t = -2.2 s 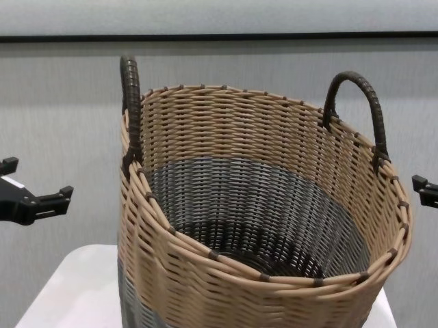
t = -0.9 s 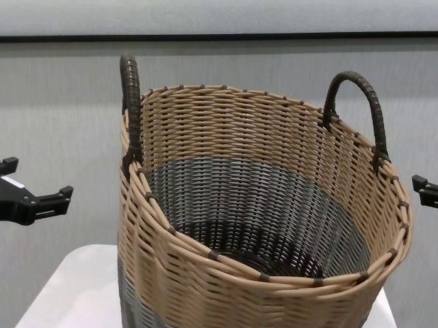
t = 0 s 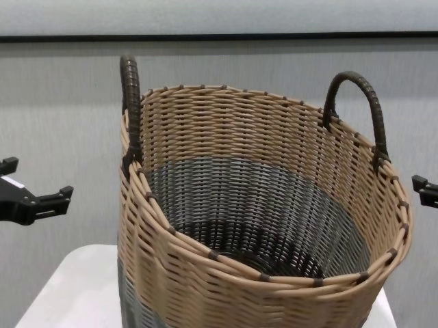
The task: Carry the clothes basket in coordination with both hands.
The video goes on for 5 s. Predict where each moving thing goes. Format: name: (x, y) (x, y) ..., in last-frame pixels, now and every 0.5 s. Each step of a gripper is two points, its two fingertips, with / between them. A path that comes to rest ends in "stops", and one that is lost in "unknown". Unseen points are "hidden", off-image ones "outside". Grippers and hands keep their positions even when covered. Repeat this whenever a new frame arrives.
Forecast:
robot's left gripper: (18, 149)/(69, 176) (14, 143)/(65, 170) outside/(55, 122) outside/(52, 44) outside/(64, 4) outside/(90, 3) (71, 7)/(124, 31) (90, 37)/(142, 60) (96, 58)/(148, 72) (104, 76)/(155, 86) (111, 90)/(160, 98)

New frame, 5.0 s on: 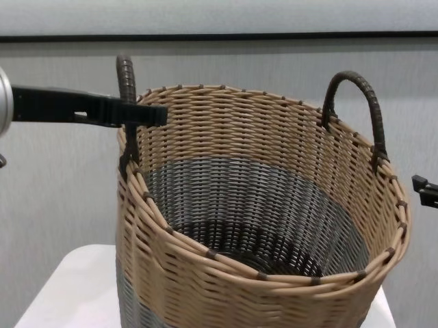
wicker clothes basket: (256, 217) (251, 217) (248, 217) (248, 217) (248, 217) (248, 217) (248, 217) (248, 217) (249, 217) (248, 217) (244, 215)
robot's right gripper: (411, 180)/outside (411, 180)/outside (411, 180)/outside (412, 180)/outside (428, 165)/outside outside (420, 74)/outside (383, 69)/(435, 51) (339, 98)/(385, 83) (319, 111)/(363, 97) (310, 113)/(353, 101)

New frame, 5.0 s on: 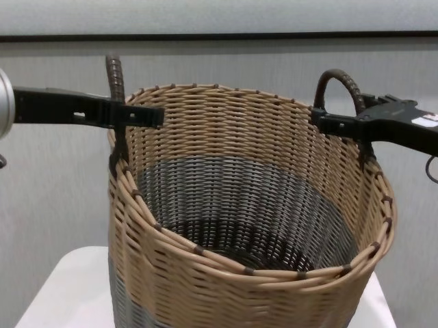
wicker clothes basket: (244, 215) (246, 215) (246, 215) (245, 215) (243, 215) (240, 214) (237, 213) (237, 213) (237, 213) (242, 208) (242, 195)
robot's left gripper: (110, 91)/(159, 100) (110, 91)/(159, 100) (110, 91)/(159, 100) (112, 92)/(158, 100) (119, 93)/(150, 98) (126, 94)/(139, 97) (129, 95)/(132, 96) (129, 95)/(131, 96) (130, 94)/(132, 95) (130, 75)/(132, 76) (127, 37)/(128, 37)
robot's right gripper: (310, 113)/(353, 101) (311, 111)/(351, 100) (318, 109)/(345, 101) (328, 107)/(339, 104) (335, 106)/(337, 105) (335, 106)/(337, 106) (335, 106)/(337, 106) (335, 106)/(337, 106) (335, 104)/(337, 104) (342, 86)/(344, 86) (344, 56)/(346, 56)

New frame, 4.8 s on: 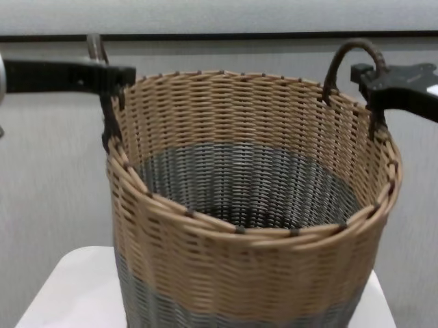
wicker clothes basket: (248, 204) (238, 187) (234, 180) (227, 170) (220, 164) (218, 163) (215, 162) (217, 163) (224, 168) (228, 173) (226, 175)
robot's left gripper: (128, 56)/(130, 56) (126, 21)/(128, 21) (125, 0)/(127, 1) outside outside outside outside outside outside outside outside
robot's right gripper: (344, 71)/(346, 71) (342, 44)/(344, 44) (339, 28)/(341, 27) (338, 24)/(340, 23) (334, 26)/(336, 26) (330, 25)/(332, 25) (329, 18)/(331, 18) (334, 6)/(336, 5) (335, 3)/(337, 3) (334, 5)/(336, 5) (334, 8)/(336, 8)

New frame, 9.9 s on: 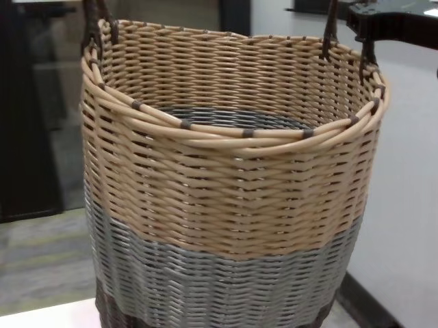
wicker clothes basket: (228, 174) (227, 174) (227, 174) (227, 174) (227, 174) (227, 174) (227, 175) (215, 173) (191, 173) (170, 179) (159, 188)
robot's left gripper: outside outside outside outside outside outside outside outside outside outside (41, 2)/(42, 2)
robot's right gripper: (335, 7)/(337, 6) (335, 7)/(337, 6) (335, 7)/(337, 6) (335, 7)/(337, 6) (335, 7)/(337, 6) (334, 7)/(337, 6) (330, 2)/(332, 2) outside (292, 0)/outside (270, 13)/(272, 13) (252, 27)/(254, 27)

